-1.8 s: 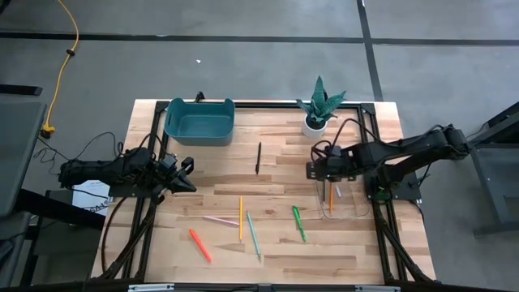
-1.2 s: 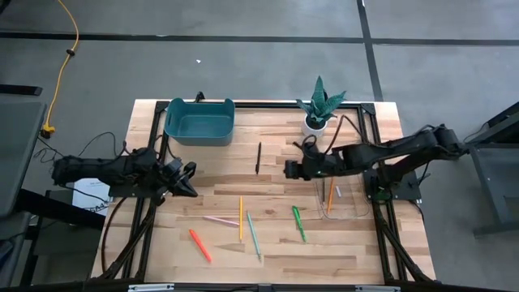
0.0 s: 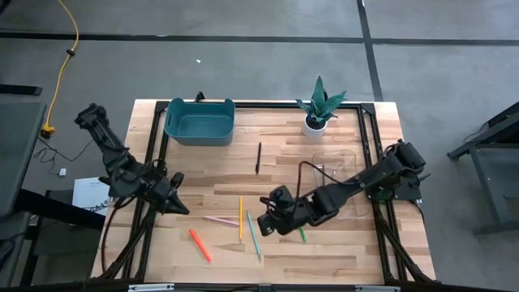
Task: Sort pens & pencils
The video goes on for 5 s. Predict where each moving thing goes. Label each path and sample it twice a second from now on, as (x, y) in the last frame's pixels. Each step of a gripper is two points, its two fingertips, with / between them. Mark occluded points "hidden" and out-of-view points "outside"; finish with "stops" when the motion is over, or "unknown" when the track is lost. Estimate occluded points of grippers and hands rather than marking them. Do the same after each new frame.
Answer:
robot's left gripper: (189, 214)/(189, 214) (193, 230)/(193, 230) (195, 238)/(195, 238) (201, 237)/(201, 237) (214, 222)/(214, 222) (228, 223)/(228, 223) (242, 220)/(243, 224) (242, 217)/(244, 220) (235, 217)/(236, 218) (238, 218)/(240, 219) (245, 216)/(246, 217)
robot's right gripper: (261, 218)/(265, 216) (262, 225)/(266, 223) (259, 235)/(262, 233) (248, 227)/(251, 224) (250, 203)/(253, 201) (285, 186)/(288, 183) (305, 182)/(308, 179) (326, 164)/(329, 161) (351, 147)/(353, 143) (363, 140)/(365, 136) (364, 143)/(365, 138)

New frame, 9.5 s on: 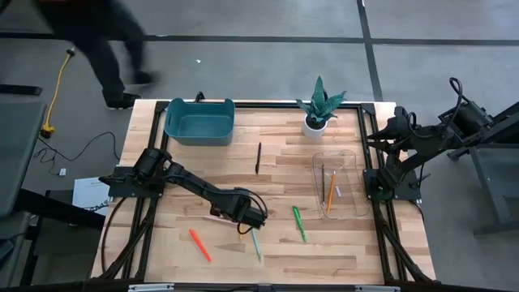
yellow pencil: (241, 218) (240, 219) (239, 218) (238, 217) (243, 213) hidden hidden hidden (305, 181) (313, 183) (314, 184)
robot's left gripper: (238, 215)/(243, 216) (235, 217)/(241, 219) (236, 218)/(240, 220) (239, 219)/(239, 220) (246, 216)/(247, 216) (250, 212)/(251, 213) (266, 195)/(268, 196) (286, 178)/(287, 179) (305, 180)/(306, 181) (313, 183)/(314, 185) (314, 186)/(315, 188)
robot's right gripper: (365, 144)/(366, 139) (365, 144)/(366, 139) (365, 144)/(366, 139) (365, 144)/(366, 139) (365, 144)/(366, 139) (365, 144)/(366, 139) (363, 146)/(364, 141) (353, 158)/(352, 153) (335, 179)/(333, 174) (331, 183)/(328, 177) (323, 185)/(320, 179)

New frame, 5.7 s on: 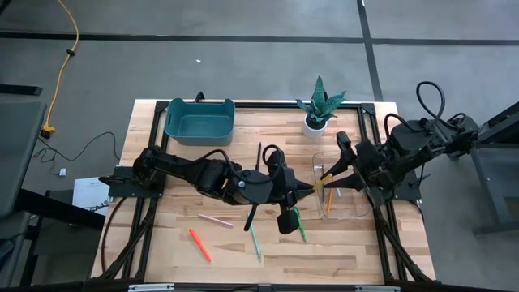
yellow pencil: (316, 186) (316, 185) (317, 185) (322, 181) (333, 173) (345, 164) (338, 183) (341, 187) (331, 185) stops
robot's left gripper: (314, 187)/(315, 189) (314, 187)/(315, 189) (314, 187)/(315, 189) (309, 180)/(312, 189) (291, 173)/(295, 185) (290, 174)/(294, 185) (289, 176)/(292, 188) (287, 177)/(290, 188) (268, 177)/(271, 188) (250, 200)/(251, 210) (242, 218)/(242, 228)
robot's right gripper: (324, 186)/(321, 180) (320, 186)/(317, 180) (319, 183)/(318, 182) (318, 182)/(318, 181) (336, 161)/(336, 161) (345, 154)/(345, 154) (338, 177)/(338, 177) (340, 180)/(340, 180) (336, 173)/(338, 170) (331, 172)/(334, 169) (327, 174)/(328, 171)

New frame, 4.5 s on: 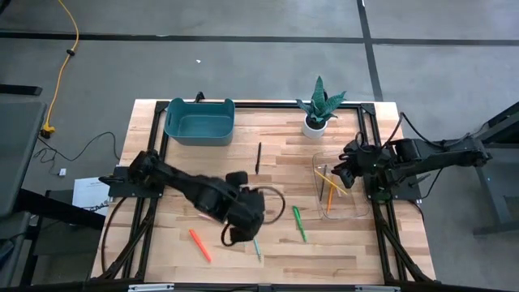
robot's left gripper: (250, 200)/(251, 210) (242, 218)/(242, 228) (245, 226)/(249, 234) (245, 230)/(252, 236) (251, 238)/(259, 242) (249, 237)/(257, 240) (248, 234)/(256, 236) (247, 233)/(255, 235) (248, 232)/(256, 235) (248, 229)/(256, 231) (247, 228)/(255, 231)
robot's right gripper: (331, 172)/(334, 169) (327, 174)/(328, 171) (328, 171)/(329, 168) (329, 175)/(330, 171) (329, 177)/(329, 173) (330, 182)/(329, 177) stops

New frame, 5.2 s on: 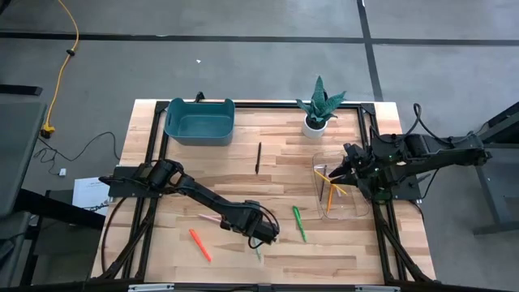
light teal pencil: (254, 235) (254, 235) (252, 236) (247, 234) (247, 234) (247, 234) hidden hidden (286, 190) (303, 185) (311, 177)
robot's left gripper: (247, 228)/(255, 231) (247, 228)/(254, 230) (249, 231)/(257, 233) (244, 228)/(252, 231) (244, 229)/(252, 231) (247, 231)/(248, 231) (251, 228)/(252, 229) (268, 201)/(268, 201) (287, 185)/(287, 186) (312, 179)/(312, 179) (317, 178)/(317, 178)

